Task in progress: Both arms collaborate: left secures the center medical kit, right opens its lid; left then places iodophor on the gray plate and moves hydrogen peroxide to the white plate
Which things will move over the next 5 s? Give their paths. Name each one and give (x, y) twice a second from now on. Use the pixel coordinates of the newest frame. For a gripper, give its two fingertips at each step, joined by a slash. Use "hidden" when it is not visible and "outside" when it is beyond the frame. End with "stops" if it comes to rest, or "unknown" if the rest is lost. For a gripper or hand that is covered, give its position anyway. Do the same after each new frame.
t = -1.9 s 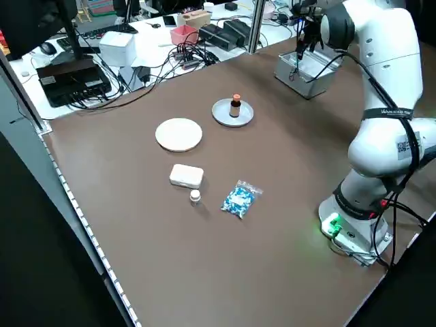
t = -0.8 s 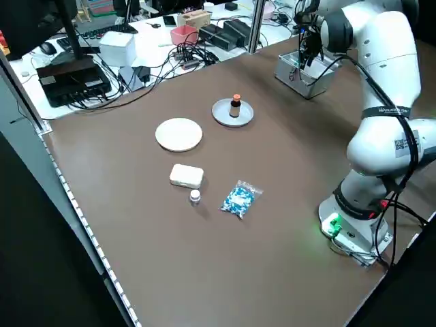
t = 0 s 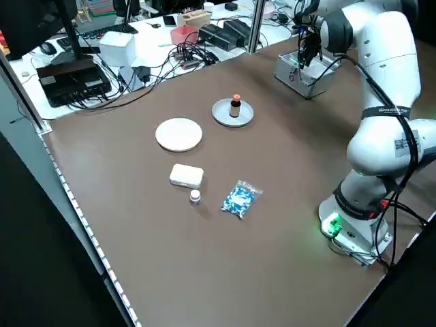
small clear bottle with white cap and teal label: hidden hidden hidden hidden hidden hidden hidden hidden hidden (298, 38) (290, 42)
black two-finger gripper: (302, 68)/(319, 61) (301, 69)/(318, 62) (300, 69)/(317, 63) (300, 70)/(315, 63) (301, 70)/(312, 64) (302, 67)/(310, 62) (302, 63)/(309, 58) (303, 55)/(309, 49) (304, 46)/(310, 41) (302, 42)/(307, 36) (290, 46)/(295, 40)

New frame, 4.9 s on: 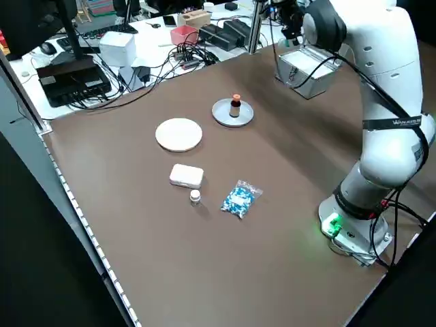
black two-finger gripper: (294, 45)/(299, 39) (262, 49)/(267, 44) (230, 54)/(236, 49) (200, 59)/(206, 55) (196, 71)/(202, 67) (192, 82)/(198, 79) (188, 95)/(194, 92) (184, 109)/(191, 108) (182, 118)/(190, 119) (180, 123)/(189, 125) (179, 128)/(188, 131)

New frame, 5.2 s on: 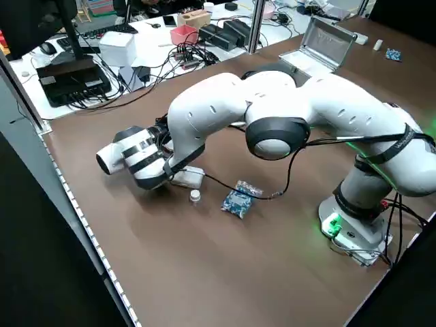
black two-finger gripper: (178, 130)/(188, 133) (174, 130)/(191, 134) (170, 129)/(194, 135) (167, 114)/(200, 120) (166, 91)/(208, 95) (189, 72)/(222, 72) (227, 58)/(240, 50) outside outside outside outside

